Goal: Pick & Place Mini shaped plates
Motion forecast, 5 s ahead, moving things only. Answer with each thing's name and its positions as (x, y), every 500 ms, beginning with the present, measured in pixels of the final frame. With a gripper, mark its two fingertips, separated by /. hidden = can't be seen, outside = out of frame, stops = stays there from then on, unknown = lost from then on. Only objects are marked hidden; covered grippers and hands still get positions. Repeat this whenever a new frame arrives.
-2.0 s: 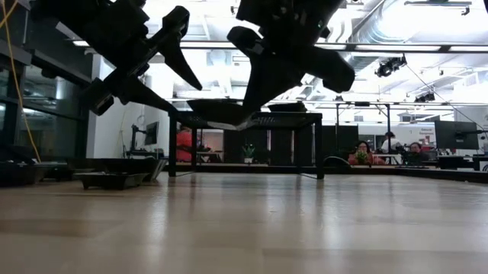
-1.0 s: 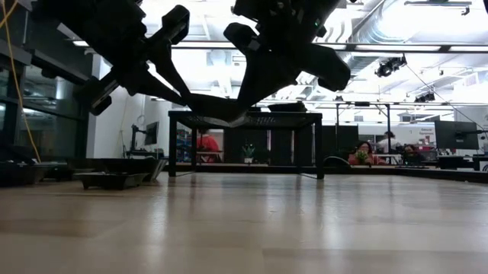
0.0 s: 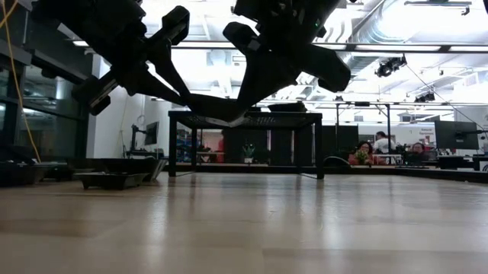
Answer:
black shallow oval dish: (216, 110) (214, 106) (213, 102) (215, 88) (217, 72) (216, 81) (213, 74) (204, 87) (207, 86) (209, 96) (210, 100)
robot's left gripper: (190, 98)/(186, 103) (188, 100)/(188, 101) (188, 102)/(188, 102) (192, 99)/(192, 99) (199, 71)/(199, 72) (202, 81)/(202, 81) (201, 72)/(201, 72) (193, 83)/(193, 83) (195, 83)/(195, 83) (196, 92)/(196, 92) (198, 93)/(198, 93)
robot's right gripper: (239, 107)/(239, 107) (240, 107)/(236, 104) (231, 94)/(221, 79) (248, 71)/(246, 57) (268, 101)/(270, 96) (269, 125)/(271, 120) (263, 139)/(266, 135) (257, 134)/(259, 131) (249, 127)/(252, 123) (242, 123)/(245, 121) (241, 124)/(244, 122)

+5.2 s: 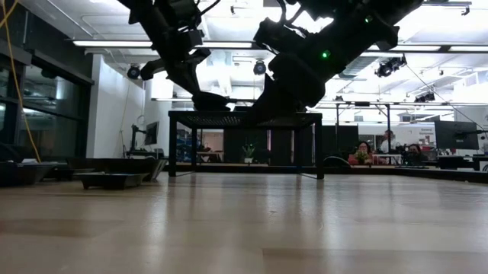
robot's left gripper: (198, 97)/(198, 97) (199, 97)/(199, 97) (201, 96)/(197, 98) (200, 95)/(196, 97) (197, 74)/(193, 76) (178, 81)/(174, 82) (166, 78)/(159, 78) (132, 127)/(124, 128) (118, 151)/(109, 151) stops
robot's right gripper: (242, 124)/(244, 122) (241, 124)/(244, 122) (241, 124)/(244, 122) (241, 124)/(243, 122) (241, 124)/(243, 122) (241, 124)/(243, 122) (245, 129)/(248, 127) (257, 141)/(257, 140) stops

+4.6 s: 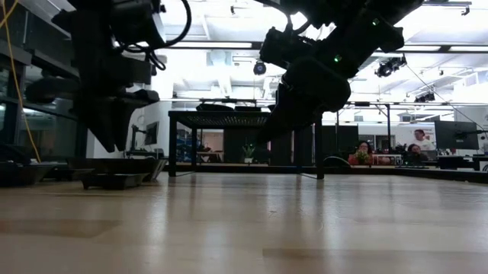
black ribbed bowl: (133, 170) (133, 170) (136, 170) (136, 170) (136, 170) (136, 170) (136, 170) (135, 162) (137, 158) (149, 170) (149, 170)
robot's left gripper: (122, 150)/(113, 152) (120, 150)/(111, 152) (116, 157)/(108, 160) (115, 150)/(94, 156) (118, 142)/(116, 144) (114, 146)/(117, 147) (112, 157)/(115, 159) (115, 157)/(119, 158) (114, 170)/(119, 171) (124, 166)/(128, 166) (128, 165)/(131, 165)

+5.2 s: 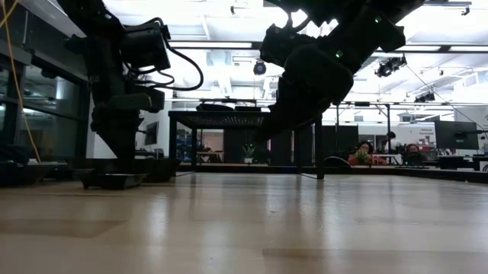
black ribbed bowl: (149, 170) (143, 170) (153, 164) (178, 139) (201, 117) (203, 115) (202, 115) (202, 116) (201, 116) (203, 121) (215, 139)
robot's left gripper: (128, 165)/(130, 165) (129, 165)/(130, 165) (141, 158)/(141, 158) (172, 128)/(172, 128) (192, 108)/(192, 108) (195, 106)/(195, 106) (195, 106)/(195, 106) (195, 106)/(195, 106) (195, 106)/(195, 106) (195, 106)/(195, 106) (206, 98)/(205, 97)
robot's right gripper: (256, 139)/(257, 140) (256, 139)/(257, 140) (256, 139)/(257, 140) (258, 130)/(253, 127) (232, 88)/(229, 78) (233, 96)/(228, 85) (226, 107)/(220, 97) (222, 124)/(216, 112) (216, 123)/(212, 117) (212, 123)/(212, 122) (219, 129)/(219, 129)

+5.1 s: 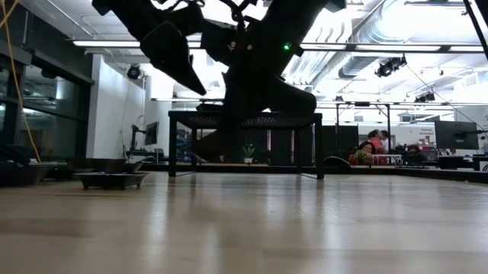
black ribbed bowl: (218, 143) (225, 117) (233, 91) (251, 69) (276, 44) (291, 52) (299, 68) (294, 85) (290, 94) stops
robot's left gripper: (204, 94)/(203, 94) (183, 73)/(180, 77) (161, 84)/(158, 89) (154, 92)/(150, 97) (152, 101)/(148, 106) (150, 104)/(146, 110) (158, 97)/(154, 101) stops
robot's right gripper: (221, 130)/(221, 130) (232, 116)/(232, 116) (237, 69)/(237, 69) (258, 54)/(258, 54) (285, 25)/(285, 25) (287, 43)/(287, 43) (304, 60)/(304, 60) (291, 79)/(291, 79) (287, 85)/(287, 85) stops

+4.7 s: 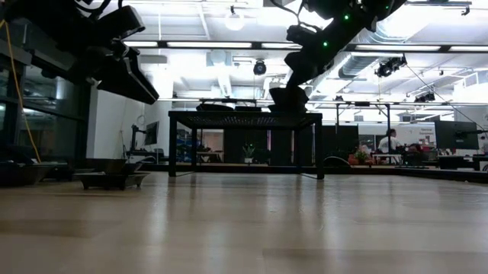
black ribbed bowl: (289, 97) (287, 99) (284, 106) stops
robot's left gripper: (158, 97)/(154, 101) (158, 96)/(154, 101) (158, 97)/(153, 102) (158, 97)/(153, 102) (156, 101)/(150, 105) (144, 141)/(130, 145) (129, 144)/(110, 145) (109, 140)/(84, 146) (113, 163)/(89, 173) (113, 177)/(92, 190) (107, 181)/(95, 188)
robot's right gripper: (286, 88)/(286, 88) (286, 89)/(286, 89) (282, 99)/(282, 99) (280, 99)/(282, 98) (279, 75)/(283, 74) (283, 65)/(286, 66) (287, 47)/(286, 50) (288, 54)/(288, 57) (298, 80)/(297, 83) (313, 88)/(312, 91) (315, 87)/(313, 90)

